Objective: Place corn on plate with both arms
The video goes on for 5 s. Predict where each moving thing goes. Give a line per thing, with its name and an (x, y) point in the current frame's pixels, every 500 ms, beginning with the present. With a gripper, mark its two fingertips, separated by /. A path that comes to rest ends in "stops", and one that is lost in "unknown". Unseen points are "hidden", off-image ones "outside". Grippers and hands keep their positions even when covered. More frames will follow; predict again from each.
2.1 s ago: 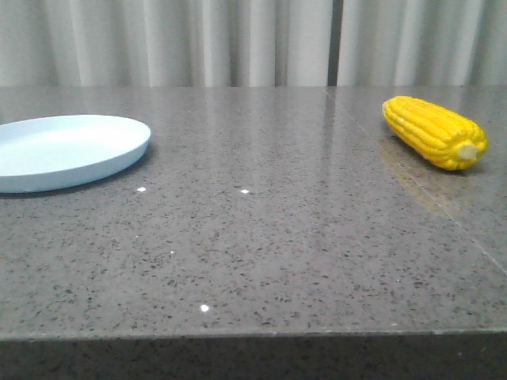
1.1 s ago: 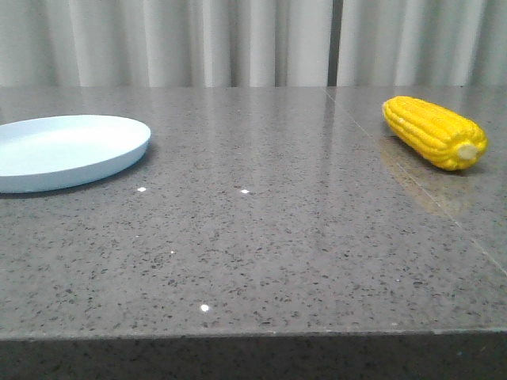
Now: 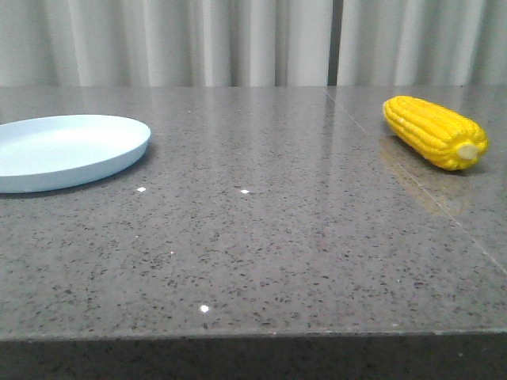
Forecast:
light blue plate: (54, 154) (54, 154) (54, 154) (54, 154) (54, 154) (59, 154) (84, 114) (149, 116) (194, 150) (195, 156) (196, 158)
robot's left gripper: outside outside outside outside outside outside outside (96, 77)/(97, 77) (94, 125)/(115, 119) outside outside

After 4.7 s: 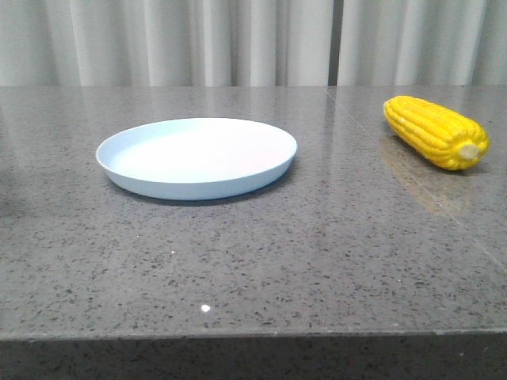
yellow corn cob: (436, 132) (436, 132) (436, 132) (436, 132) (436, 132) (434, 99) (350, 93) (222, 121) (212, 143) stops
robot's right gripper: outside outside outside (488, 33)/outside (396, 120)/(452, 123) (409, 122)/(446, 124) (319, 28)/(361, 34) (199, 117)/(245, 121) (186, 138)/(247, 144) (304, 8)/(350, 18) outside

